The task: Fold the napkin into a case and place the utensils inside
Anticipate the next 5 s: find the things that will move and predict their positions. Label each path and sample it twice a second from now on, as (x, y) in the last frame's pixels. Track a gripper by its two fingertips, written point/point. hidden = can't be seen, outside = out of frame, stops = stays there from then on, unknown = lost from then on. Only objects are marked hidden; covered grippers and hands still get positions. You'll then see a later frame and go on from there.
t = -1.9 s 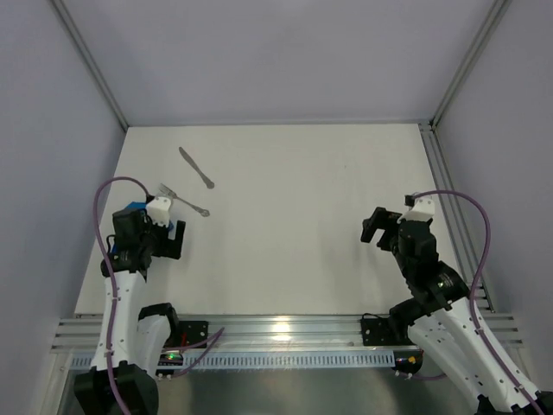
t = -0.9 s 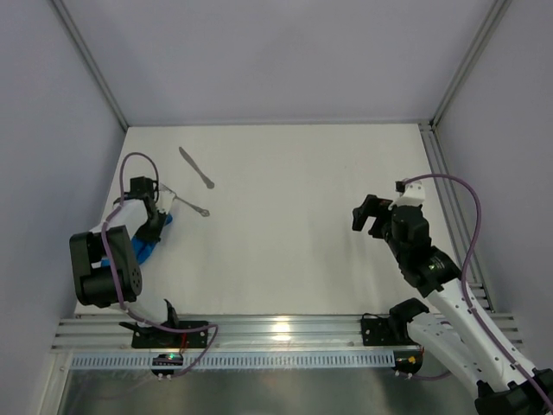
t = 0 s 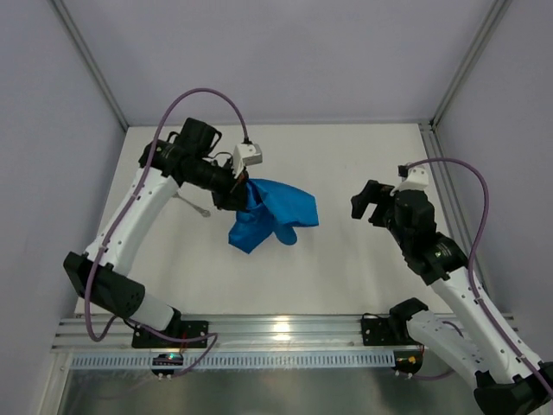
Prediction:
blue cloth napkin: (271, 214) (295, 232) (296, 233) (296, 233) (296, 233) (298, 228) (293, 205) (285, 209) (277, 213) (276, 211) (273, 208)
robot's left gripper: (250, 210)/(250, 210) (254, 201)/(268, 211) (226, 221)/(240, 235) (230, 221)/(241, 229) (233, 221)/(239, 225) (241, 222)/(241, 222) (271, 130)/(271, 130) (275, 173)/(275, 173) (222, 191)/(222, 191) (220, 184)/(220, 184) (215, 182)/(215, 182)
robot's right gripper: (353, 198)/(384, 204) (336, 216)/(361, 219) (342, 235)/(364, 239) (313, 243)/(324, 242) (292, 247)/(308, 244) (302, 247)/(322, 245) (331, 205)/(352, 209) (330, 207)/(349, 208) (292, 247)/(315, 243) (268, 243)/(292, 232) (297, 233)/(302, 231)

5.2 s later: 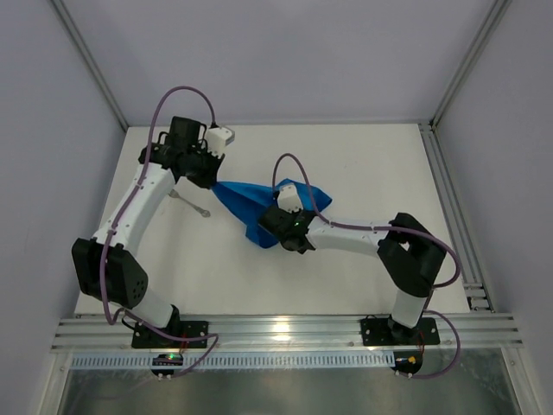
blue cloth napkin: (271, 207) (277, 214) (283, 221) (289, 228) (289, 228) (289, 228) (289, 228) (289, 228) (292, 227) (295, 224) (295, 220)
robot's left gripper: (215, 183)/(215, 183) (198, 153)/(198, 153) (194, 171)/(194, 171) (227, 170)/(233, 173) (242, 187)/(250, 194) (223, 200)/(234, 208) (223, 216)/(234, 222) (223, 218)/(233, 224) (228, 218)/(238, 224) (228, 217)/(238, 223) (250, 204)/(260, 214)
robot's right gripper: (303, 228)/(303, 227) (318, 152)/(318, 152) (318, 210)/(318, 210) (304, 178)/(321, 174) (321, 186)/(339, 185) (291, 227)/(311, 220) (295, 233)/(309, 226) (304, 229)/(305, 229) (311, 221)/(311, 221) (346, 170)/(346, 170) (366, 179)/(385, 183)

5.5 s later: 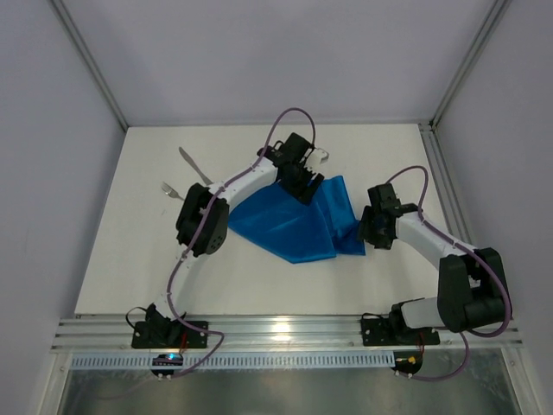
blue cloth napkin: (295, 217) (295, 217) (296, 208) (297, 192) (293, 206) (288, 221) (288, 221) (288, 221) (304, 221) (314, 218) (280, 169)
robot's left gripper: (296, 193)/(309, 204) (304, 192)/(318, 200) (309, 201)/(309, 201) (257, 128)/(257, 128) (217, 190)/(217, 190) (204, 269)/(208, 284) (200, 273)/(204, 297) (202, 276)/(202, 278) (207, 212)/(207, 212) (165, 166)/(165, 166) (184, 102)/(184, 102)
robot's right gripper: (360, 241)/(374, 246) (355, 244)/(367, 248) (356, 245)/(356, 245) (378, 165)/(378, 165) (380, 188)/(380, 188) (358, 251)/(358, 251) (357, 248)/(357, 248) (356, 247)/(356, 247) (383, 190)/(383, 190) (418, 182)/(418, 182) (367, 94)/(367, 94)

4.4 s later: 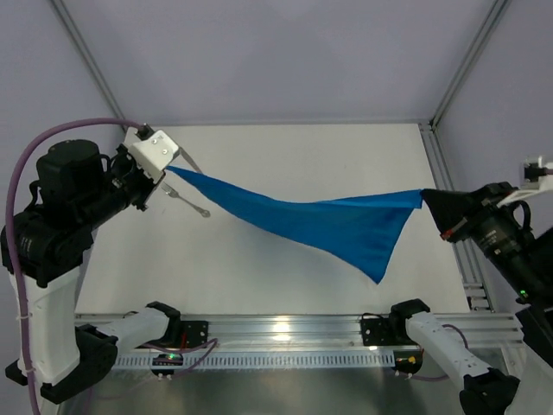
blue cloth napkin: (320, 221) (279, 179) (281, 101) (253, 144) (253, 181) (251, 199) (253, 200) (262, 209) (282, 227) (283, 225) (284, 217)
robot's left gripper: (165, 167)/(165, 167) (186, 106)/(186, 106) (177, 58)/(177, 58) (204, 177)/(204, 177) (195, 240)/(195, 240) (195, 257)/(195, 257) (194, 258)/(194, 258) (197, 260)/(197, 260) (197, 277)/(197, 277) (201, 244)/(201, 244) (208, 202)/(208, 202)
robot's right gripper: (423, 186)/(423, 186) (366, 98)/(366, 98) (399, 49)/(399, 49) (382, 187)/(382, 187) (332, 193)/(349, 196) (309, 228)/(328, 226) (314, 231)/(314, 231) (341, 238)/(341, 238) (368, 269)/(368, 269) (359, 254)/(359, 254) (351, 210)/(351, 210)

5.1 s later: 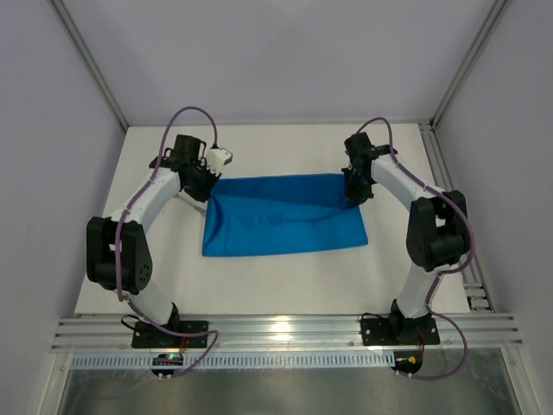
blue cloth napkin: (284, 215) (284, 211) (284, 209) (284, 209) (285, 212) (285, 217) (286, 221) stops
robot's left gripper: (208, 198)/(208, 198) (208, 194)/(208, 194) (210, 186)/(210, 186) (214, 187)/(214, 187) (213, 185)/(213, 185) (213, 189)/(213, 189) (219, 192)/(219, 192) (219, 193)/(219, 193) (219, 194)/(219, 194) (218, 195)/(218, 195) (218, 186)/(218, 186)
robot's right gripper: (351, 207)/(351, 207) (349, 193)/(349, 193) (346, 189)/(347, 189) (341, 173)/(351, 176) (352, 204)/(366, 207) (359, 222)/(360, 222) (361, 247)/(369, 248) (360, 205)/(364, 205) (360, 208)/(362, 208) (360, 207)/(360, 207) (364, 192)/(364, 192)

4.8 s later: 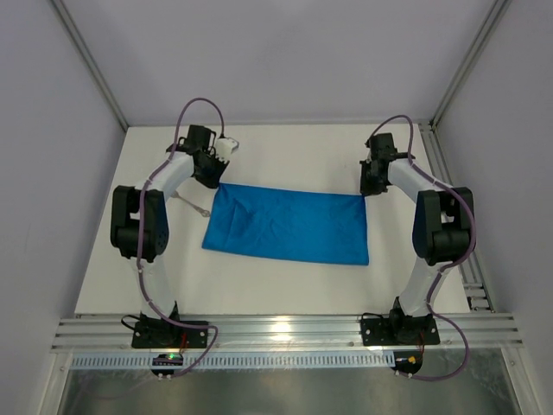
robot's left gripper: (217, 187)/(217, 187) (218, 190)/(218, 190) (213, 186)/(222, 192) (215, 229)/(217, 231) (208, 248)/(210, 249) (213, 234)/(215, 236) (210, 259)/(212, 260) (212, 259)/(213, 260) (211, 245)/(213, 247) stops
robot's right gripper: (364, 195)/(364, 195) (361, 199)/(361, 199) (361, 190)/(373, 191) (359, 241)/(359, 241) (365, 258)/(365, 258) (351, 228)/(351, 228) (328, 253)/(328, 253) (361, 248)/(362, 248) (379, 257)/(389, 266) (369, 255)/(377, 262) (370, 258)/(371, 259)

